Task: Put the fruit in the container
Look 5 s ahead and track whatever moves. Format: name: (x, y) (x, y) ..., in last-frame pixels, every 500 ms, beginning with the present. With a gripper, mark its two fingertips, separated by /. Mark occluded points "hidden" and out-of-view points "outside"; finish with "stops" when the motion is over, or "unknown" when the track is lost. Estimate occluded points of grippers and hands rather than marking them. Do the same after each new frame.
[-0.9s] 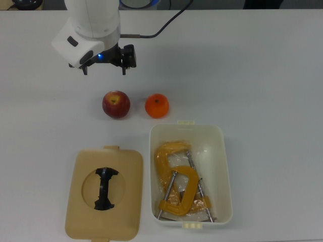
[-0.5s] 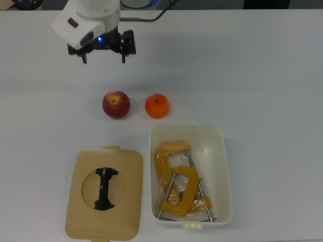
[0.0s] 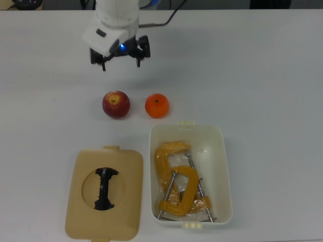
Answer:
red apple: (116, 104) (116, 104) (115, 105) (108, 109) (147, 125) (170, 145) (170, 153) stops
gripper: (105, 68)/(136, 65) (105, 96)/(134, 92) (102, 103)/(127, 99) (95, 106)/(122, 103) (123, 117)/(155, 114) (158, 138)/(189, 136) (140, 100)/(174, 98) (135, 81)/(165, 75) (140, 96)/(167, 90) (141, 106)/(165, 100) (136, 104)/(160, 99)

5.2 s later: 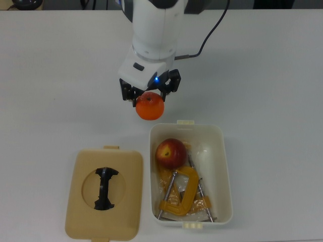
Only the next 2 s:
orange: (150, 106) (164, 129) (165, 142) stops
gripper: (136, 104)/(161, 100) (148, 126)/(176, 123) (146, 121)/(181, 118) (112, 83)/(146, 79) (84, 78)/(119, 75)

